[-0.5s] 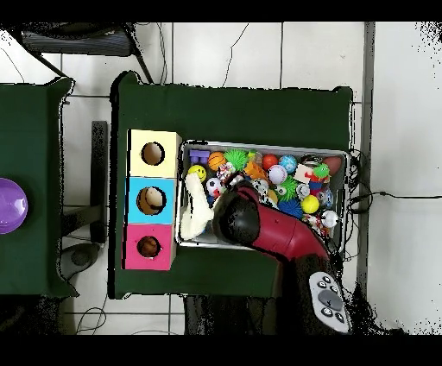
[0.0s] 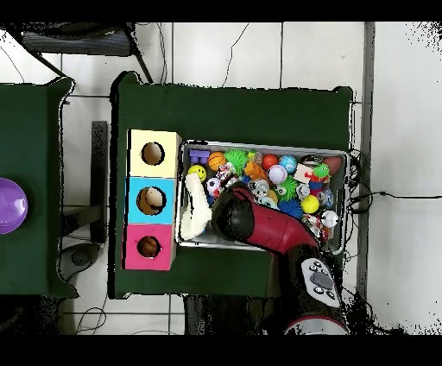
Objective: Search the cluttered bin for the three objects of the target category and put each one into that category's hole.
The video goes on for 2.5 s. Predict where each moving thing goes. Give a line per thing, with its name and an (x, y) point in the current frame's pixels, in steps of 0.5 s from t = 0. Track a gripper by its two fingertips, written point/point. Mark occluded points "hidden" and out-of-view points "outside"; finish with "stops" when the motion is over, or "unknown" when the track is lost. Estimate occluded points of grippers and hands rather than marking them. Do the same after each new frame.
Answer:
light blue soft toy: (267, 205) (267, 206) (267, 208) (269, 210) (270, 215) (269, 218)
robot gripper: (231, 200)/(240, 210) (228, 204)/(236, 215) (229, 209)/(237, 220) (233, 214)/(241, 224) (236, 218)/(244, 228) (236, 220)/(244, 231)

